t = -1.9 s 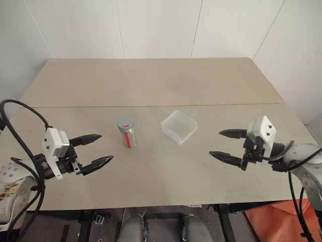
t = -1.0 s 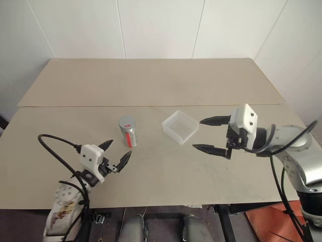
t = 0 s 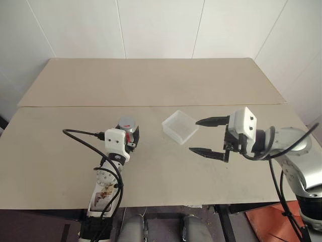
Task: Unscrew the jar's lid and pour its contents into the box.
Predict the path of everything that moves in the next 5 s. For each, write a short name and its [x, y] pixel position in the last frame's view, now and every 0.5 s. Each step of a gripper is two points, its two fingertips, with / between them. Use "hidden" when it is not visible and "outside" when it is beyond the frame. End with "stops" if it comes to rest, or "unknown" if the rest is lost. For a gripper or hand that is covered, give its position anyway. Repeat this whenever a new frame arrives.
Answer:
silver jar with red stripe: [128, 134] [127, 122] [133, 122] [139, 123] [142, 132] [141, 128] [140, 124] [136, 124] [138, 125] [140, 124] [140, 124]
gray lid with red mark: [126, 123] [126, 110] [130, 107] [137, 109] [140, 119] [139, 114] [137, 110] [133, 109] [135, 109] [138, 109] [138, 108]
left gripper: [121, 123]/[138, 126] [120, 112]/[136, 114] [135, 109]/[140, 123] [141, 111]/[146, 125] [143, 119]/[148, 136] [143, 116]/[148, 131] [142, 112]/[147, 126] [138, 112]/[144, 126] [140, 112]/[145, 127] stops
right gripper: [195, 123]/[189, 148] [188, 119]/[182, 147] [145, 92]/[135, 120] [138, 98]/[130, 117] [131, 111]/[136, 130] [141, 99]/[138, 124] [148, 92]/[136, 115] [163, 89]/[151, 109] [151, 91]/[140, 113] [129, 93]/[117, 118] [144, 95]/[133, 118]

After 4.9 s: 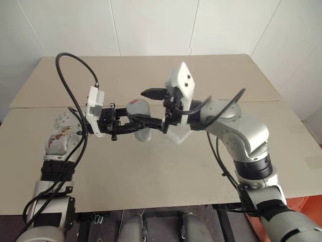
silver jar with red stripe: [140, 124] [140, 125] [140, 125] [140, 125] [139, 122] [146, 112] [159, 98] [174, 89] [180, 90] [150, 89] [126, 106]
gray lid with red mark: [138, 108] [137, 109] [137, 110] [137, 110] [172, 99] [198, 106] [204, 130] [208, 149] stops
left gripper: [141, 111]/[147, 126] [141, 112]/[147, 127] [141, 112]/[147, 127] [141, 112]/[147, 127] [141, 112]/[147, 125] [149, 104]/[155, 115] [164, 93]/[169, 101] [179, 88]/[184, 92] [185, 90]/[191, 94] [148, 86]/[159, 89] [116, 104]/[131, 109]
right gripper: [140, 94]/[128, 117] [160, 98]/[149, 120] [146, 98]/[135, 122] [138, 100]/[128, 120] [173, 92]/[162, 105] [200, 94]/[187, 106] [203, 108]/[190, 123] [205, 120]/[193, 137] stops

